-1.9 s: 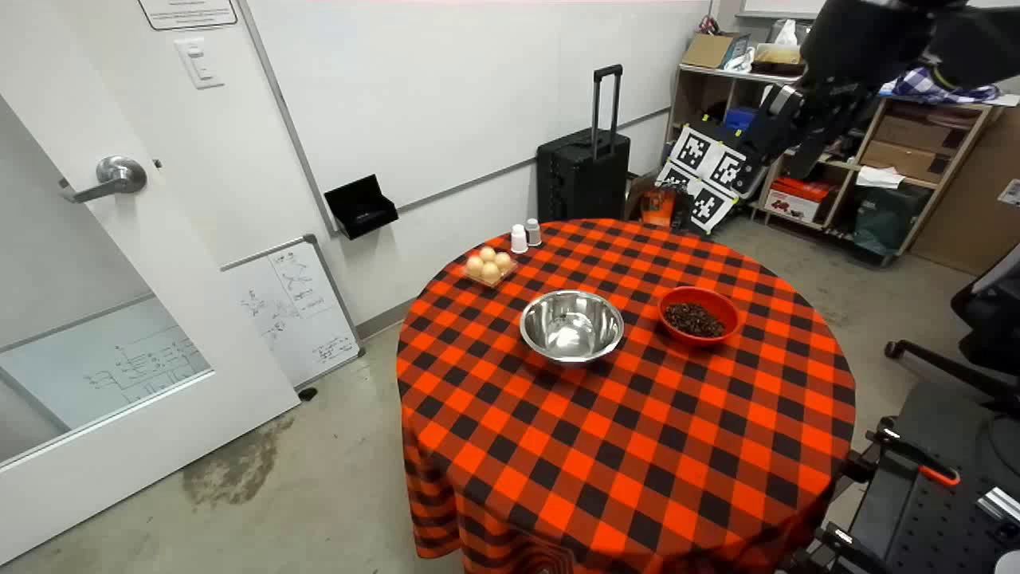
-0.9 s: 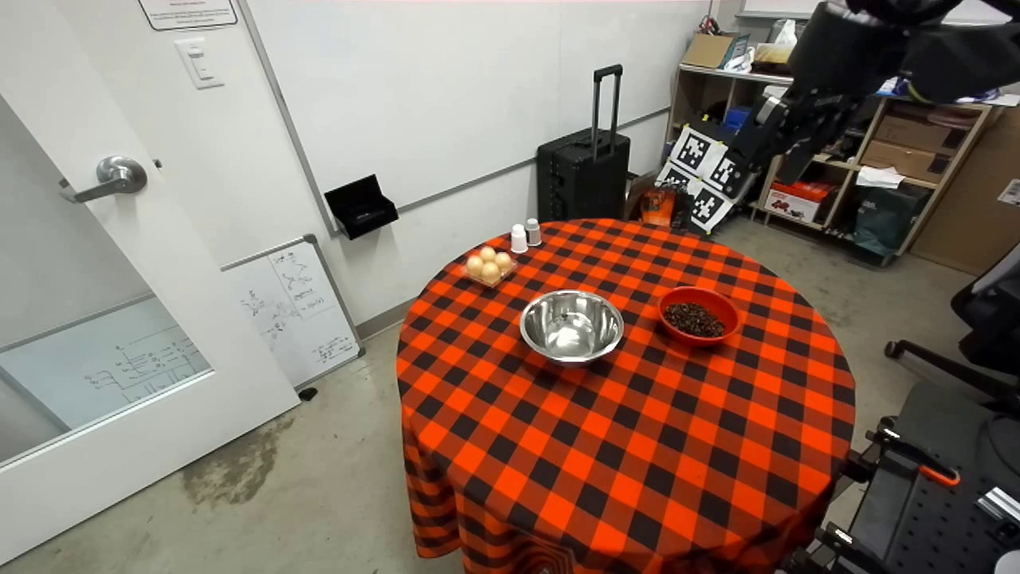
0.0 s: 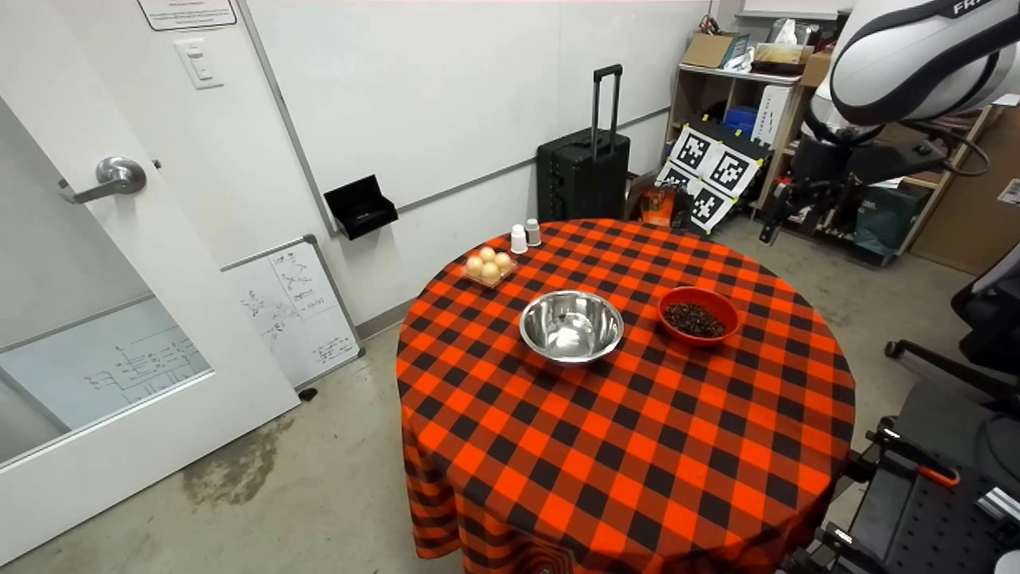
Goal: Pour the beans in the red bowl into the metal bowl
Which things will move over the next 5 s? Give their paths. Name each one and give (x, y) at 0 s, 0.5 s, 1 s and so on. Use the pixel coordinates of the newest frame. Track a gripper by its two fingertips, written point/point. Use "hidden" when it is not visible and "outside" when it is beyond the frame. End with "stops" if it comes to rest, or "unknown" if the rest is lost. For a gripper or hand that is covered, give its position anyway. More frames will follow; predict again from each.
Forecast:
gripper: (803, 231)/(766, 242) (813, 285)/(774, 291) (790, 317)/(753, 324) (761, 315)/(723, 322) (752, 313)/(714, 318) (747, 313)/(709, 318) (745, 303)/(708, 308) (745, 297)/(708, 301) (749, 302)/(712, 307) (739, 310)/(721, 312) (727, 314)/(727, 314)

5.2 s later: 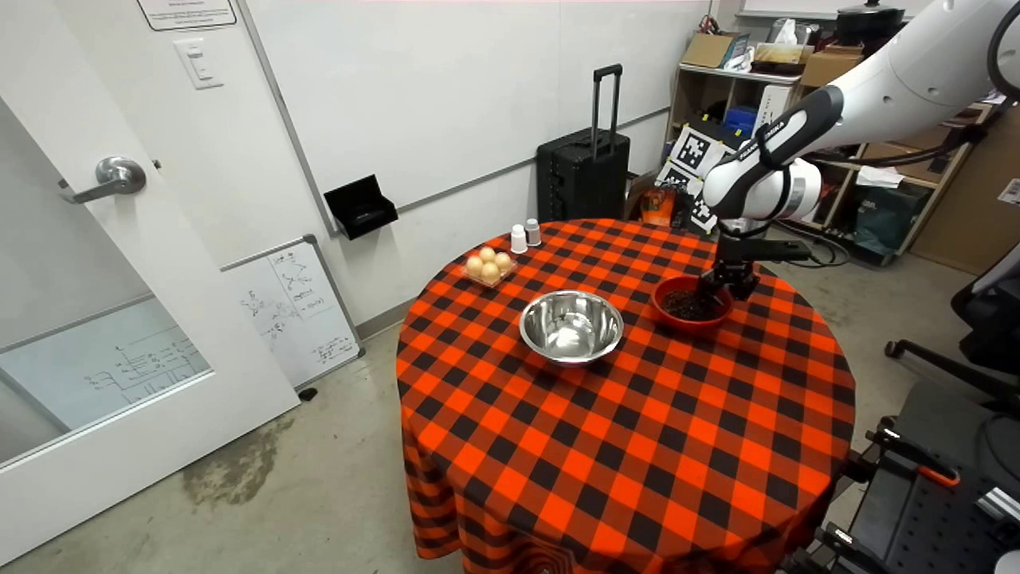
red bowl: (692, 303) (685, 299) (686, 308) (687, 309) (683, 310) (678, 311) (660, 290) (643, 268) (627, 250) (605, 255) (584, 275)
dark brown beans: (690, 306) (684, 301) (682, 311) (682, 312) (679, 313) (675, 314) (658, 295) (641, 274) (625, 257) (604, 262) (584, 282)
gripper: (723, 315)/(723, 315) (715, 311)/(715, 311) (724, 310)/(712, 309) (731, 309)/(708, 308) (718, 321)/(713, 321) (712, 317)/(708, 317) (693, 287)/(689, 287) (677, 270)/(673, 270) (660, 243)/(657, 243) (637, 245)/(634, 245) (611, 263)/(608, 264)

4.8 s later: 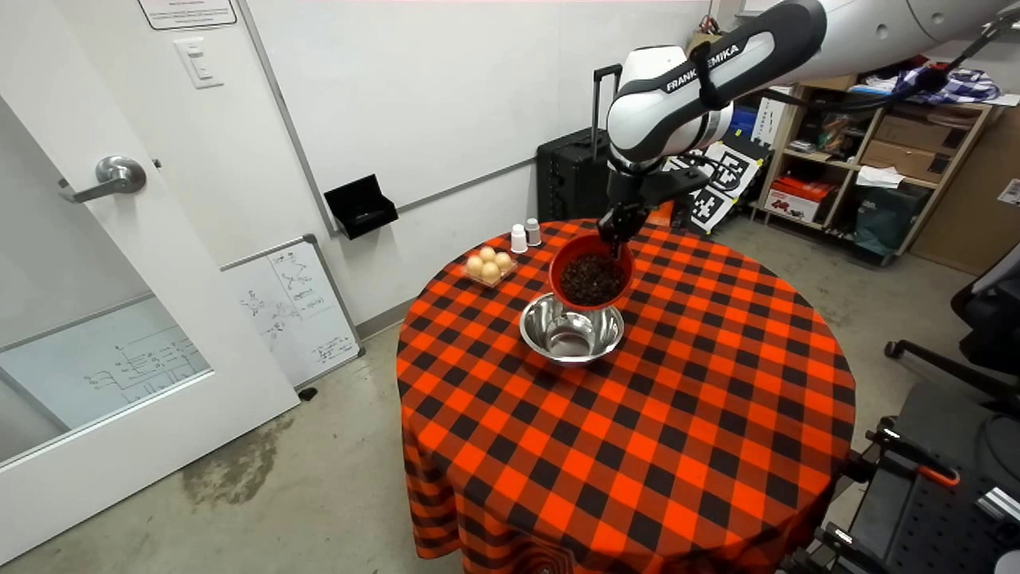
red bowl: (590, 273) (575, 279) (570, 274) (572, 271) (577, 274) (581, 278) (578, 283) (574, 277) (572, 267) stops
dark brown beans: (590, 279) (575, 287) (570, 283) (573, 282) (579, 286) (579, 298) (574, 313) (571, 314) (570, 312) (569, 315) (567, 330)
gripper: (621, 258)/(618, 259) (601, 262)/(598, 265) (594, 252)/(591, 254) (594, 238)/(591, 241) (602, 246)/(599, 249) (600, 242)/(597, 246) (594, 251)/(592, 255) (589, 242)/(587, 246) (584, 229)/(582, 234) (584, 217)/(581, 221) (588, 218)/(585, 223)

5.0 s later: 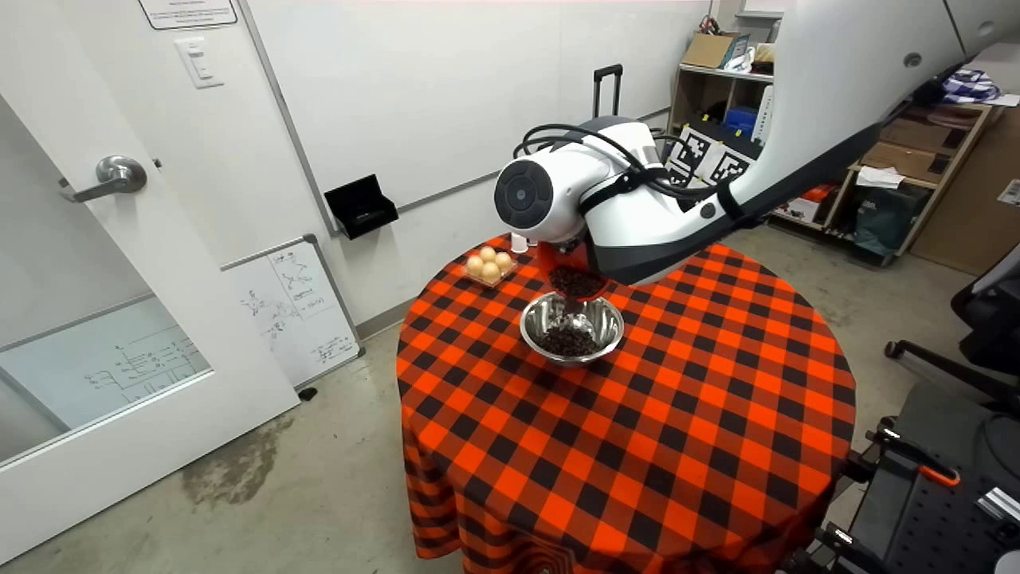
red bowl: (577, 263) (587, 274) (598, 287) (598, 281) (599, 264) (607, 250) (621, 242) (629, 241) (642, 253) (656, 264) (669, 273)
gripper: (588, 218)/(585, 223) (599, 229)/(597, 234) (614, 248)/(612, 252) (619, 244)/(616, 248) (625, 232)/(622, 235) (638, 229)/(634, 231) (659, 233)/(654, 234) (662, 244)/(658, 243) (660, 283)/(656, 282) (672, 281)/(668, 280) (706, 276)/(702, 275)

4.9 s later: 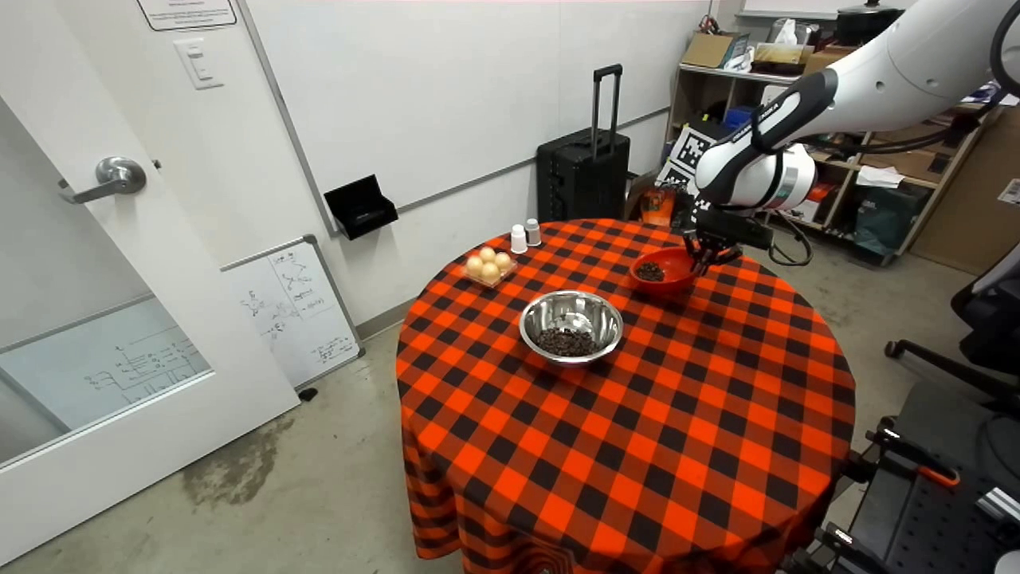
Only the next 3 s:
red bowl: (666, 273) (676, 275) (685, 279) stops
gripper: (699, 275)/(695, 274) (710, 284)/(694, 278) (718, 287)/(681, 275) (730, 295)/(689, 288) (739, 296)/(698, 297) (740, 267)/(705, 280) (770, 209)/(746, 230)

